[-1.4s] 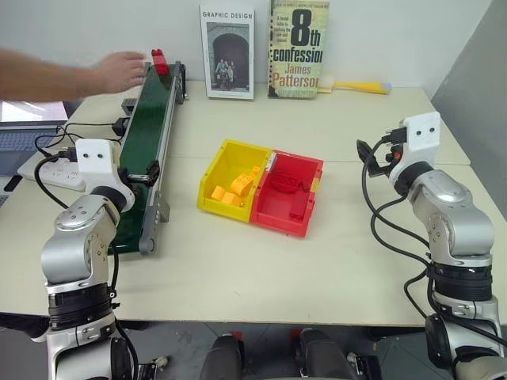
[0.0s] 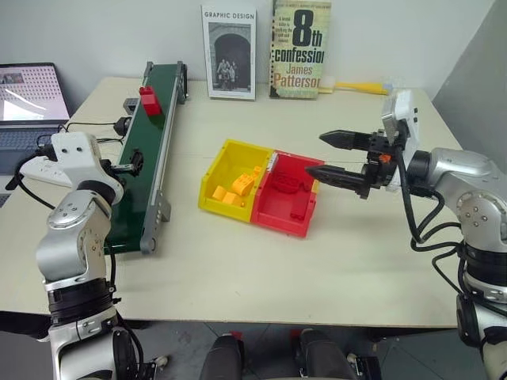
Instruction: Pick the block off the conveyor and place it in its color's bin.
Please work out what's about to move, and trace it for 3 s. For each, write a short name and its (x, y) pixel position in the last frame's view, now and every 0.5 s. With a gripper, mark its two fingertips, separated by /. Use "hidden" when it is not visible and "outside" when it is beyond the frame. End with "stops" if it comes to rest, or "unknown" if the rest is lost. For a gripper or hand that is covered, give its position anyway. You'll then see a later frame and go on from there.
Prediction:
red toy block: (150, 101) (143, 121) (136, 141) (130, 161) (155, 165) (264, 155) (274, 195)
left gripper: (138, 151)/(95, 149) (142, 154)/(100, 151) (146, 154)/(104, 152) (148, 160)/(115, 160) (171, 165)/(150, 163) (283, 159)/(265, 145) (287, 179)/(274, 152)
right gripper: (305, 169)/(319, 137) (298, 169)/(312, 135) (296, 166)/(310, 133) (295, 166)/(310, 131) (303, 167)/(319, 134) (326, 180)/(349, 145) (330, 192)/(357, 159)

